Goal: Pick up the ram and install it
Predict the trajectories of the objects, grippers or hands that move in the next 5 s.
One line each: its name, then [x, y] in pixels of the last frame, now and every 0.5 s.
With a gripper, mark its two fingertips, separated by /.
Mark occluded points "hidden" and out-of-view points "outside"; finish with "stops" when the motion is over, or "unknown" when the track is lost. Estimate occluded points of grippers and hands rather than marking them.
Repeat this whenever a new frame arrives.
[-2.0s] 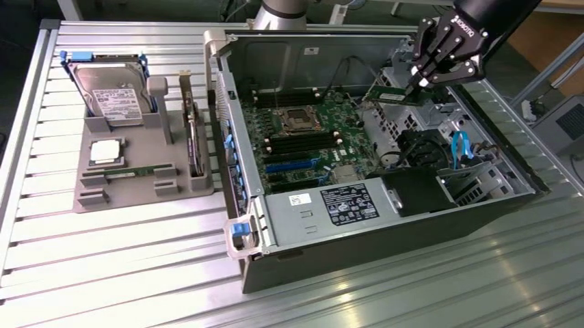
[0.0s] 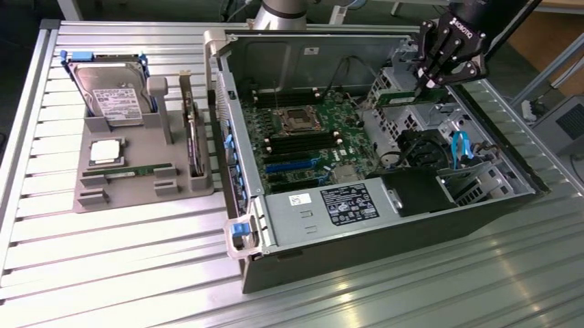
green RAM stick: [412, 97] [405, 99] [399, 101] [391, 104] [379, 109] [368, 114] [357, 119] [354, 116] [351, 108] [349, 103] [348, 104]
gripper: [419, 93]/[419, 94] [423, 93]/[423, 94] [410, 96]/[411, 97] [397, 99]/[397, 100] [382, 105]/[383, 106] [367, 112]/[368, 113] [363, 115]/[364, 116] [361, 111]/[362, 112] [358, 103]/[359, 104] [356, 100]/[357, 101] [353, 101]/[353, 102]

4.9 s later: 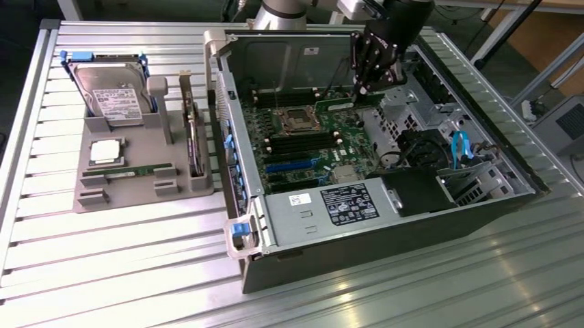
green RAM stick: [349, 103] [340, 108] [334, 113] [329, 118] [325, 123] [320, 128] [315, 133] [310, 138] stops
gripper: [356, 100]/[357, 101] [344, 106]/[345, 107] [341, 111]/[342, 112] [334, 117]/[335, 118] [328, 123]/[328, 124] [321, 130]/[322, 131] [318, 134]/[318, 135] [316, 136]/[317, 137] stops

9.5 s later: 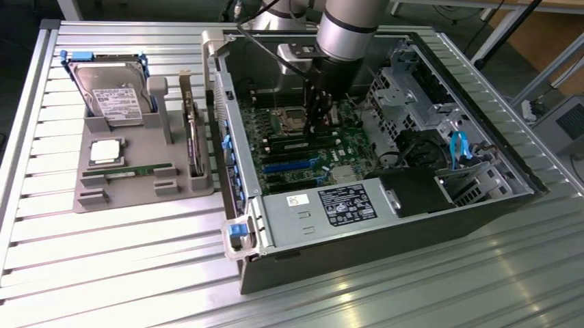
gripper: [309, 133]/[311, 136] [312, 129]/[312, 129] [327, 127]/[327, 128] [338, 121]/[338, 121] [349, 118]/[349, 118] [357, 116]/[357, 116] [353, 119]/[353, 119] [343, 125]/[343, 125] [337, 133]/[337, 133] stops

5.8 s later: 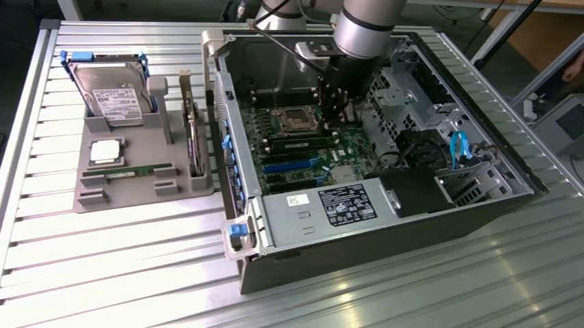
gripper: [323, 134]/[323, 134] [308, 135]/[308, 135] [295, 137]/[295, 137] [289, 139]/[289, 139] [288, 142]/[288, 142] [290, 138]/[290, 138] [299, 135]/[299, 136] [305, 128]/[305, 128] [312, 116]/[312, 116] [319, 110]/[319, 111] [327, 102]/[327, 102]

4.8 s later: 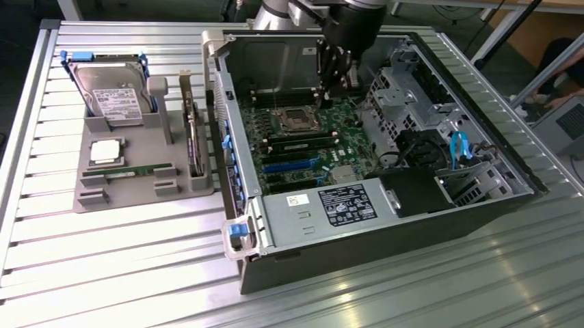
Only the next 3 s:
gripper: [324, 106]/[324, 106] [332, 94]/[332, 94] [337, 81]/[337, 82] [351, 75]/[351, 75] [369, 74]/[369, 74] stops

